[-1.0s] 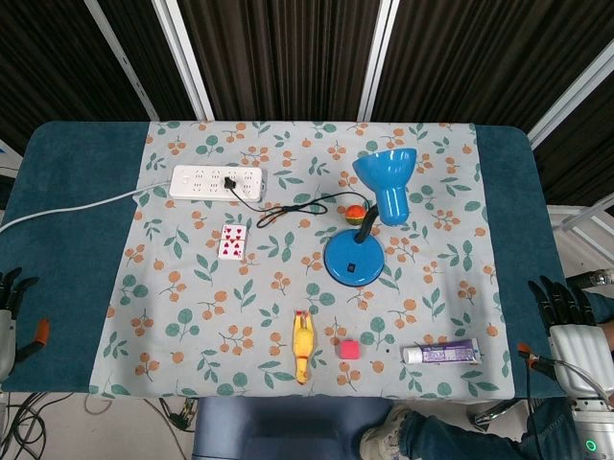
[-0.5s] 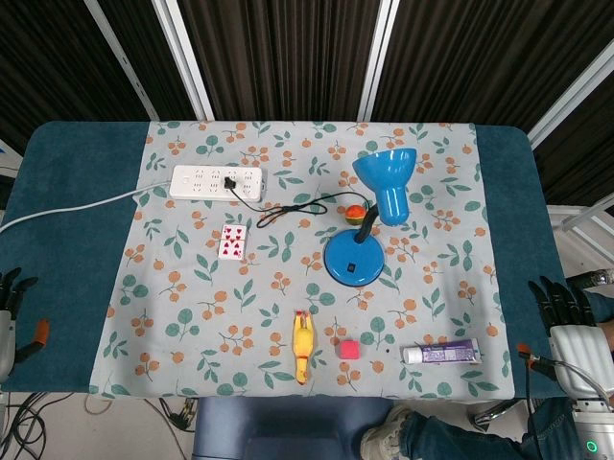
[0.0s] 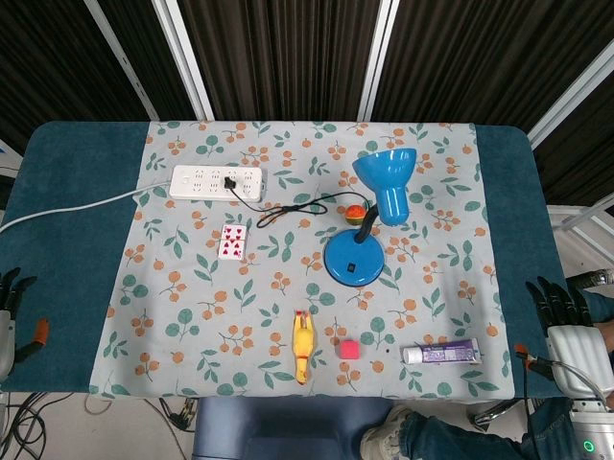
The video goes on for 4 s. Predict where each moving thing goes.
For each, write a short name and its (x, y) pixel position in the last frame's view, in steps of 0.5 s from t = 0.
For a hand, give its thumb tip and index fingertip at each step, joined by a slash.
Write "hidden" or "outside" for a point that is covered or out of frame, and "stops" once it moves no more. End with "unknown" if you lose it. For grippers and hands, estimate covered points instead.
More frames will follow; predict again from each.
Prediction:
right robot hand: (516, 347)/(527, 283) (498, 349)/(498, 285) (446, 322)/(428, 278) (410, 309)/(390, 268) (387, 303)/(367, 266) (373, 300)/(352, 266) (367, 296)/(349, 267) stops

